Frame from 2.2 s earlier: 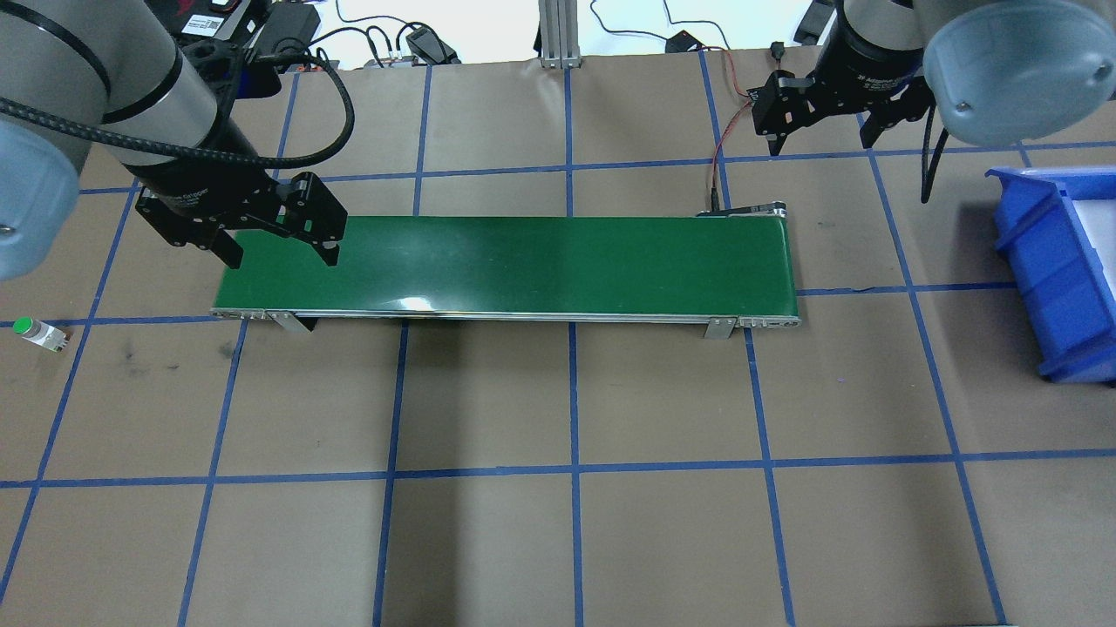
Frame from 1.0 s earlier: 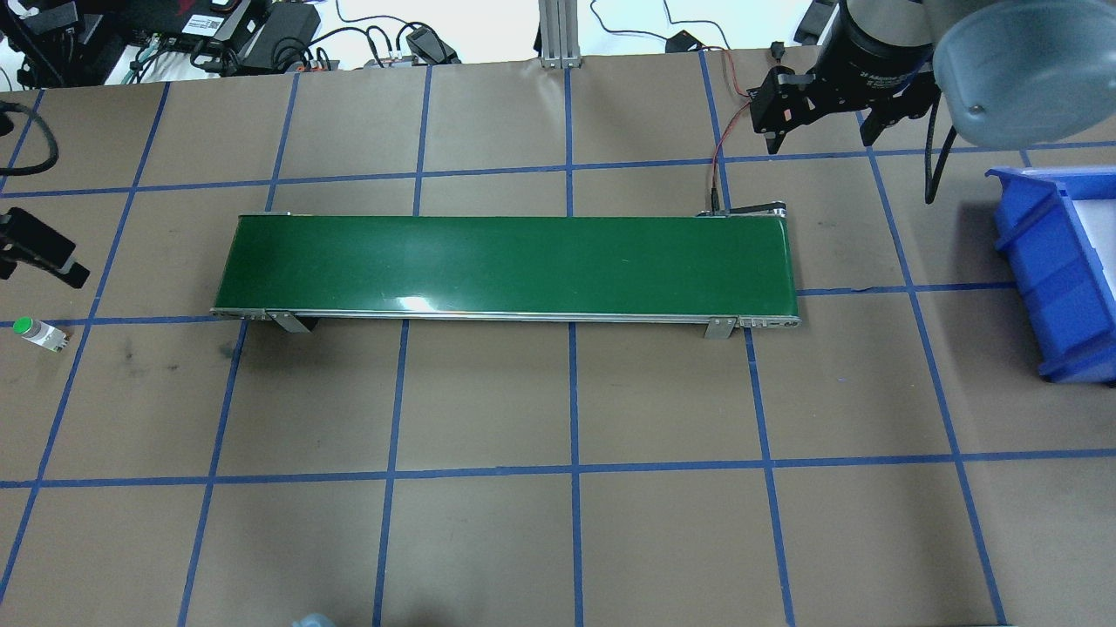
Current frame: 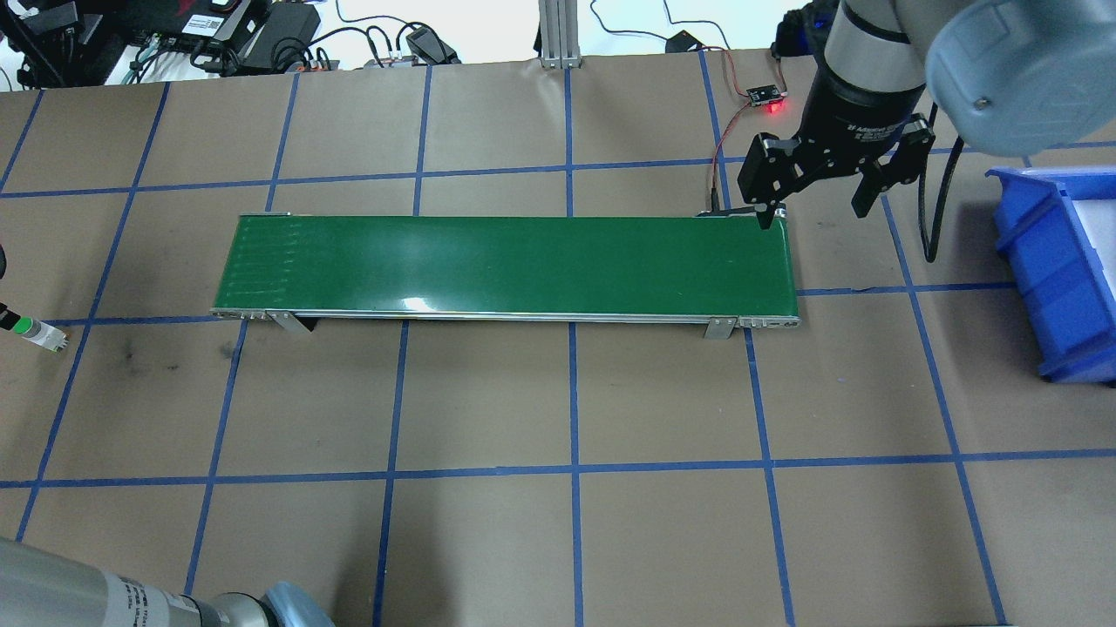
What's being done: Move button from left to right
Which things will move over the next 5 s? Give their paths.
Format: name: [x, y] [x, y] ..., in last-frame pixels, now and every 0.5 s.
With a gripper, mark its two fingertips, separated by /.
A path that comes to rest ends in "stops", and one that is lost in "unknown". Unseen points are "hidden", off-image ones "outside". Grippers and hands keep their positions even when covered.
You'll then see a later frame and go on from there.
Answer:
green push button with white base: [40, 334] [40, 334] [40, 334] [40, 334] [39, 333] [16, 309] [73, 241] [171, 226] [202, 225] [215, 229] [220, 232]
robot's left gripper: outside/[9, 320] outside/[26, 333] [7, 322]/[51, 344] [44, 338]/[57, 344] [51, 340]/[51, 340] [26, 317]/[26, 317] [78, 253]/[78, 253] [180, 232]/[180, 232] [221, 233]/[221, 233] [234, 237]/[234, 237] [236, 239]/[236, 239]
robot's right gripper: [767, 215]/[858, 205] [756, 218]/[846, 206] [757, 189]/[844, 179] [747, 166]/[834, 156] [739, 169]/[824, 162] [738, 172]/[823, 164] [739, 172]/[823, 164] [737, 168]/[820, 160] [725, 153]/[806, 147] [707, 152]/[783, 148] [703, 159]/[776, 155]

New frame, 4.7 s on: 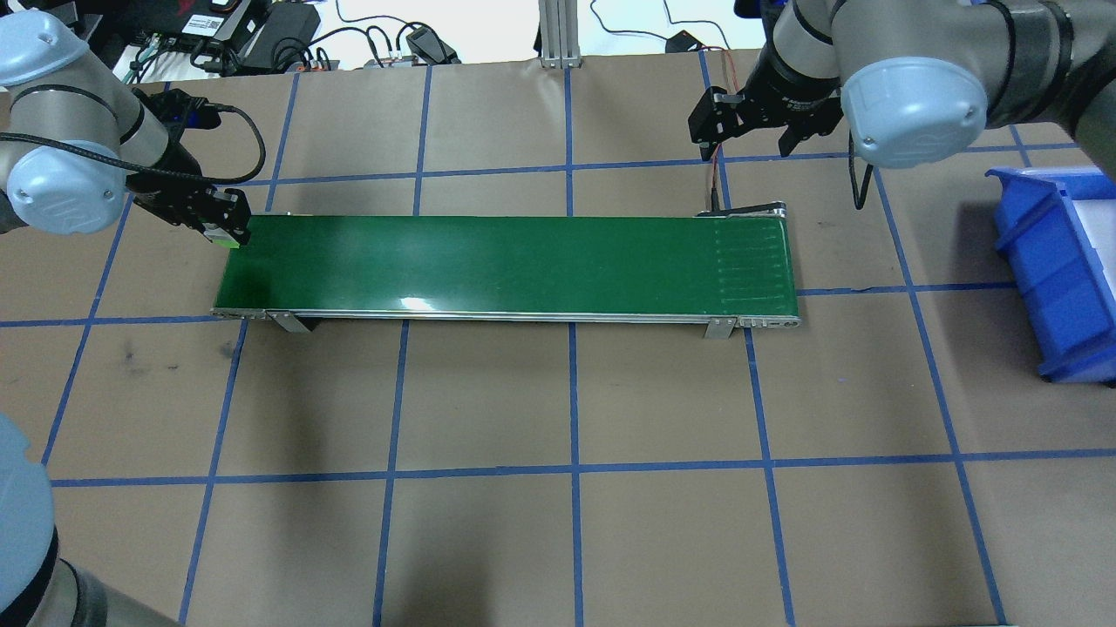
green push button with white base: [218, 230] [222, 233] [229, 240] [238, 242] [294, 244] [346, 245] [399, 246] [453, 246] [504, 246] [544, 246] [616, 247]
robot's left gripper: [234, 237]/[234, 237] [238, 241]/[238, 241] [240, 248]/[248, 249] [216, 242]/[273, 245] [249, 221]/[312, 220] [226, 236]/[299, 232] [161, 234]/[240, 226] [147, 234]/[227, 225] [148, 237]/[228, 227] stops
robot's right gripper: [706, 154]/[780, 150] [702, 159]/[775, 156] [701, 164]/[773, 160] [701, 167]/[773, 163] [701, 167]/[773, 164] [682, 166]/[752, 165] [652, 169]/[717, 175] [644, 176]/[708, 188] [640, 187]/[703, 200] [632, 193]/[693, 210] [632, 205]/[692, 222]

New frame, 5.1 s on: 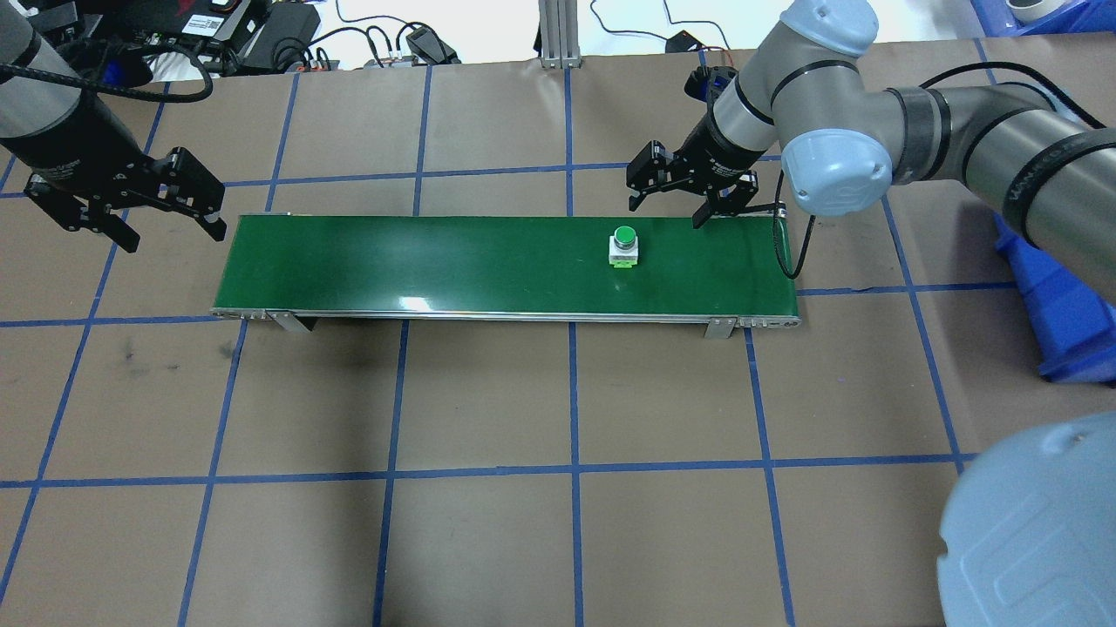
green push button with white base: [624, 247] [680, 247] [700, 251] [720, 234] [814, 176] [1024, 123] [1107, 143] hidden [1114, 258] stops
robot's left gripper: [139, 243]/[221, 233] [135, 248]/[218, 238] [133, 246]/[216, 236] [120, 249]/[203, 236] [107, 255]/[189, 239] [112, 255]/[193, 238] [115, 255]/[196, 238] [121, 253]/[202, 236] [148, 230]/[230, 219] [179, 219]/[263, 207] [188, 217]/[271, 205]
robot's right gripper: [632, 206]/[692, 223] [639, 224]/[685, 237] [694, 259]/[694, 259] [711, 241]/[711, 241] [788, 169]/[788, 169] [1004, 129]/[1004, 129] outside outside [1107, 243]/outside [1076, 251]/outside [1095, 239]/outside

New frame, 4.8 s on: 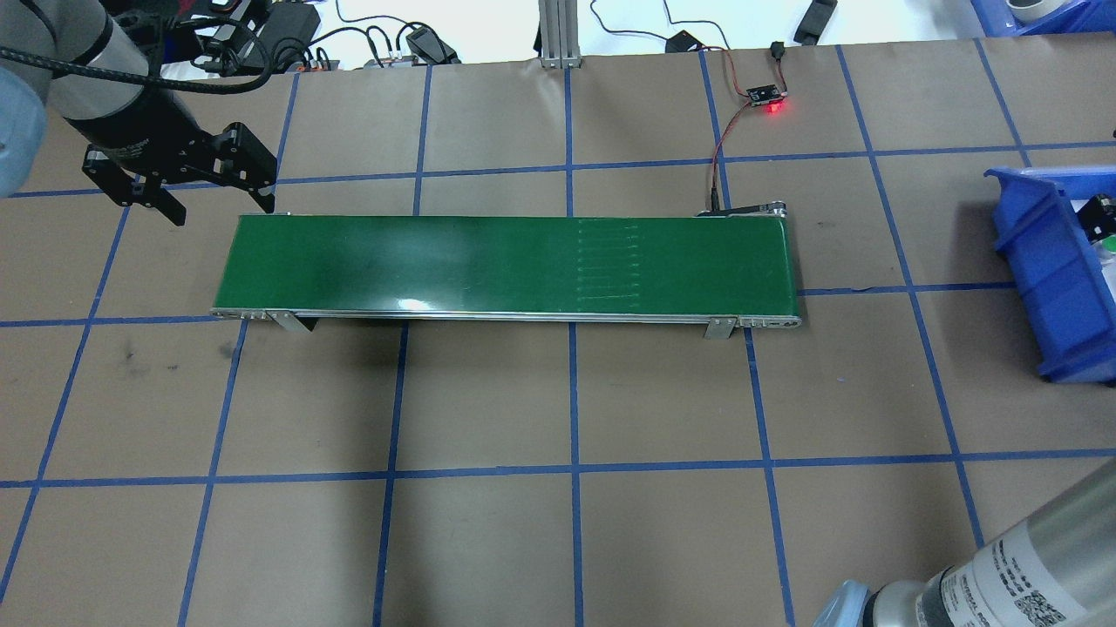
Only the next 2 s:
robot's right gripper: [1080, 251]/outside outside [965, 113]/[1059, 105] [759, 102]/[852, 98] [717, 115]/[809, 112]

